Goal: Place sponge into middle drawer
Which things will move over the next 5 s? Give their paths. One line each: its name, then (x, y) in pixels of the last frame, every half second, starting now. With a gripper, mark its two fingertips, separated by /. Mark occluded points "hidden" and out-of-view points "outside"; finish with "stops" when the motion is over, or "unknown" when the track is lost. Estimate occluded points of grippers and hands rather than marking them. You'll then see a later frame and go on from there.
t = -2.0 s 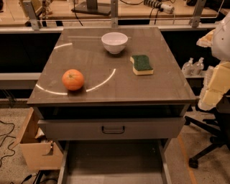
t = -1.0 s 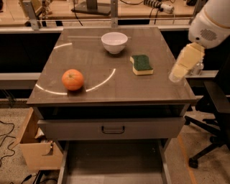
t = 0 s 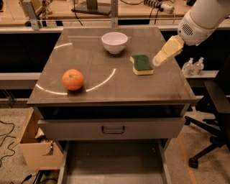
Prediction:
robot gripper: (155, 63)/(195, 43) (147, 63)/(187, 46) (139, 62)/(179, 49) (134, 62)/(174, 52) (129, 63)/(170, 55) (126, 65)/(167, 57) (123, 68)/(163, 59) (122, 71)/(160, 63) (121, 74)/(157, 66) (125, 73)/(152, 66) (129, 72)/(148, 66)

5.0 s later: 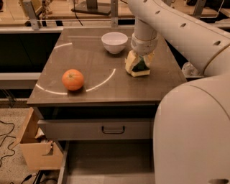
green and yellow sponge: (138, 66) (141, 66) (151, 64) (169, 74) (188, 85) (204, 97) (215, 115) (210, 123) (212, 132) (212, 147) (209, 174)
robot gripper: (129, 72)/(148, 66) (132, 72)/(151, 65) (142, 70)/(162, 63) (161, 82)/(177, 72) (180, 93)/(193, 80) (197, 107)/(208, 91) (212, 125)/(220, 109) (209, 134)/(216, 117) (211, 143)/(217, 125) (211, 158)/(217, 139) (208, 183)/(211, 164)

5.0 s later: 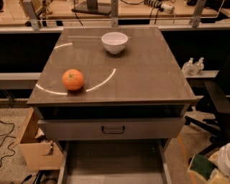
green and yellow sponge: (209, 174) (194, 181) (188, 183) (178, 183) (166, 178) (155, 175) (143, 176) (137, 178) (134, 180) (132, 182) (132, 182)
robot gripper: (208, 183)/(211, 164) (194, 183)/(195, 175) (188, 183)/(189, 179) (178, 183)/(180, 176) (166, 183)/(169, 169) (155, 183)/(157, 167) (143, 183)/(145, 167) (137, 183)/(139, 169) (134, 183)/(137, 172) (132, 183)/(136, 174) (132, 183)/(136, 174)

